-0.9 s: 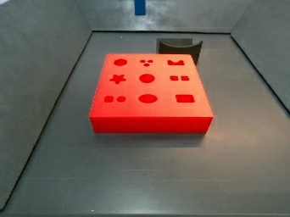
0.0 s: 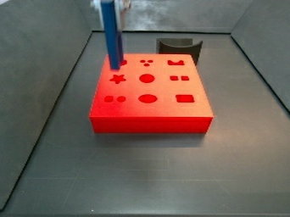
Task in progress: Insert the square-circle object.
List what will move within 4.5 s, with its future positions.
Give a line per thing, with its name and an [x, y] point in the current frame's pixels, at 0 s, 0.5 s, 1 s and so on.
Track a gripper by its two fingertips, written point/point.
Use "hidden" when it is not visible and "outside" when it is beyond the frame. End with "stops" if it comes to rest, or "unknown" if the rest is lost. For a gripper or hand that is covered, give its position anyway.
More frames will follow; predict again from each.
blue two-pronged square-circle peg: [113, 34] [115, 59] [120, 65] [119, 65] [118, 66] [110, 68] [110, 71] [109, 76] [111, 81] [117, 87]
gripper: [125, 28]/[102, 27] [127, 58]/[107, 55] [129, 65]/[114, 58] [124, 67]/[116, 57] [120, 69]/[118, 58] [108, 72]/[112, 60] [108, 75]/[112, 63] [108, 80]/[112, 68] [109, 84]/[113, 73] [117, 92]/[120, 81]

